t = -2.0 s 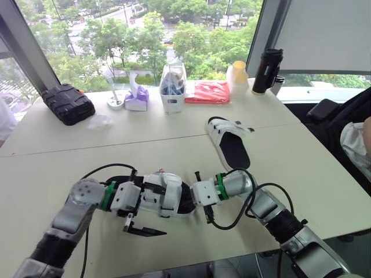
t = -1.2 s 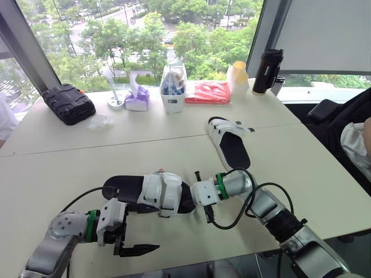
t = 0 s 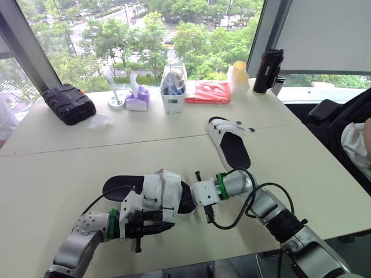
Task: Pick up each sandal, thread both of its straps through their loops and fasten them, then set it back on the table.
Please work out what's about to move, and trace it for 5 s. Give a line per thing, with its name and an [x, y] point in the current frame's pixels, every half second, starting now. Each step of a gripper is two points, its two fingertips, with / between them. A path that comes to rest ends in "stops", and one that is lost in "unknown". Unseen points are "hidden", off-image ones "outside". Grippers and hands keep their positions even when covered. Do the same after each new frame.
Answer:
left gripper: [173, 217]/[175, 224] [170, 241]/[170, 244] [172, 233]/[172, 236] [179, 198]/[179, 200] [181, 180]/[184, 186] [181, 174]/[188, 187] [178, 161]/[187, 177] [176, 153]/[182, 168] [180, 164]/[182, 176] [182, 169]/[182, 173] [179, 161]/[179, 164]

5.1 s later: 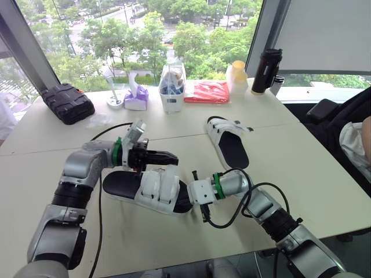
white sandal with black insole: [149, 192] [149, 192] [149, 193] [149, 193] [149, 192] [150, 191] [151, 189] [155, 188] [169, 140] [159, 140] [150, 140]
left gripper: [178, 159]/[178, 162] [177, 161]/[177, 163] [175, 161]/[176, 169] [170, 153]/[175, 171] [154, 147]/[162, 167] [140, 160]/[145, 168] [145, 180]/[148, 182] [170, 189]/[175, 188] [181, 130]/[182, 123] [171, 125]/[173, 120] [159, 121]/[161, 116]
right gripper: [170, 201]/[170, 203] [170, 201]/[170, 203] [170, 201]/[170, 203] [170, 201]/[170, 203] [170, 201]/[171, 204] [180, 196]/[181, 198] [201, 182]/[202, 185] [207, 180]/[208, 182] [206, 179]/[206, 181] [203, 179]/[204, 181] [201, 179]/[201, 181]

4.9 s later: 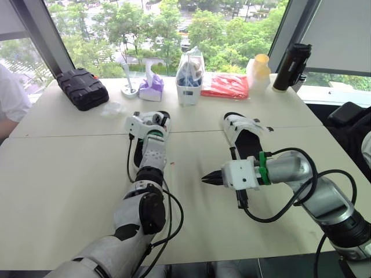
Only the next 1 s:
left gripper: [162, 122]/[166, 116] [151, 122]/[151, 116] [155, 132]/[156, 128]

